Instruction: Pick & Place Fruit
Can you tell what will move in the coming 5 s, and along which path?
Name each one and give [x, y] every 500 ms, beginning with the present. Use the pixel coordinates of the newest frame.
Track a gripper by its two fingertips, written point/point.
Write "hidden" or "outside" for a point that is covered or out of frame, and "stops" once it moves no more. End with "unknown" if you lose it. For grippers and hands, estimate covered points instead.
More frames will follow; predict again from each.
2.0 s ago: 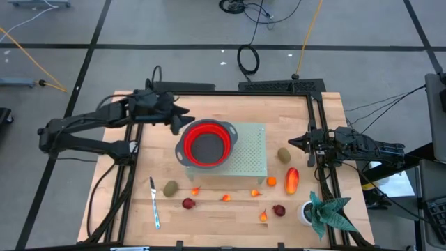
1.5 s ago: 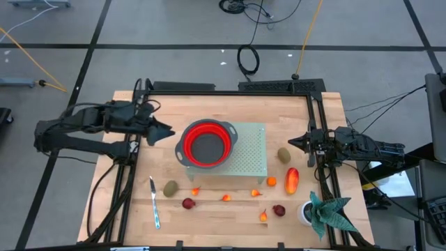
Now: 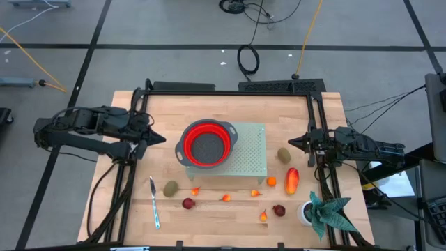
robot's left gripper: [166, 141]/[166, 141] [155, 158]/[155, 158] [156, 170]/[156, 170] [158, 176]/[158, 176] [160, 181]/[164, 184] [156, 182]/[164, 189] [160, 183]/[167, 191] [161, 185]/[168, 193] [161, 185]/[169, 193] [161, 184]/[170, 194] [162, 184]/[172, 198]

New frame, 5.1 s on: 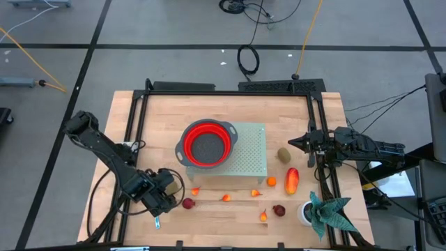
brown kiwi: [170, 188] [170, 188] [170, 188] [170, 188] [170, 187] [170, 187] [172, 191] [187, 191] [189, 184] [189, 177] [191, 155]
robot's left gripper: [162, 184]/[173, 198] [163, 184]/[173, 197] [161, 180]/[172, 191] [162, 181]/[173, 192] [162, 181]/[173, 192] [165, 184]/[171, 189] [170, 194]/[176, 199] [190, 191]/[192, 198] [191, 180]/[192, 190] [193, 173]/[193, 182] [195, 152]/[193, 153]

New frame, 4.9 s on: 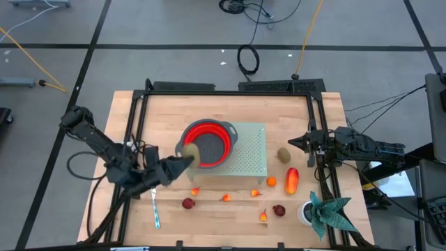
brown kiwi: [191, 155] [193, 154] [197, 154] [204, 142] [207, 129] [207, 131] [206, 140] [203, 145] [205, 147] stops
robot's left gripper: [194, 155]/[193, 157] [196, 150]/[193, 149] [199, 155]/[203, 166] [202, 134]/[209, 144] [208, 122]/[213, 133] [205, 126]/[209, 135] [205, 140]/[207, 150] [201, 142]/[204, 151] [204, 144]/[206, 154] stops

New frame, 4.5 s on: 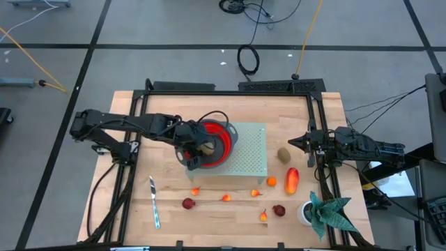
robot's left gripper: [204, 145]/[206, 154] [204, 144]/[206, 155] [204, 143]/[206, 156] [204, 129]/[207, 143] [203, 132]/[206, 141] [203, 136]/[204, 137] [201, 140]/[201, 141] [191, 138]/[191, 138] [176, 136]/[176, 136] [166, 134]/[166, 134] [162, 136]/[162, 137]
robot's right gripper: [288, 141]/[288, 141] [288, 141]/[288, 141] [288, 141]/[288, 141] [288, 141]/[288, 141] [289, 139]/[289, 139] [291, 135]/[291, 135] [291, 136]/[291, 136] [291, 136]/[291, 136] [292, 133]/[292, 133] [288, 133]/[288, 133] [276, 133]/[276, 133]

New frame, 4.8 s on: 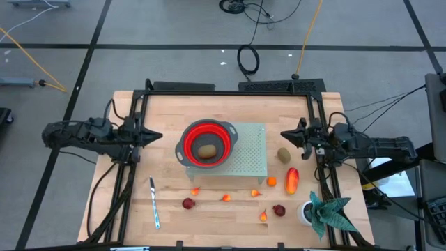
robot's right gripper: [280, 133]/[280, 133] [273, 131]/[273, 131] [277, 135]/[277, 135] [287, 147]/[287, 147] [287, 147]/[287, 147] [284, 148]/[289, 144] [286, 155]/[295, 148] [283, 154]/[294, 148] [281, 156]/[291, 152] stops

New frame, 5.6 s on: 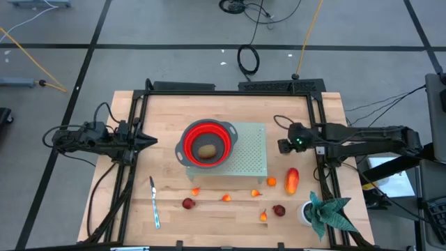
brown kiwi: hidden [277, 125] [276, 115] [275, 117] [277, 118] [277, 122] [283, 134] [294, 146] [283, 145] [257, 136] [231, 127]
robot's right gripper: [280, 148]/[287, 147] [272, 125]/[276, 125] [274, 113]/[274, 113] [271, 120]/[272, 115] [272, 124]/[274, 112] [273, 124]/[275, 112] [278, 141]/[272, 130] [304, 156]/[292, 143] [286, 145]/[277, 132] [251, 137]/[247, 126] [228, 134]/[228, 123]

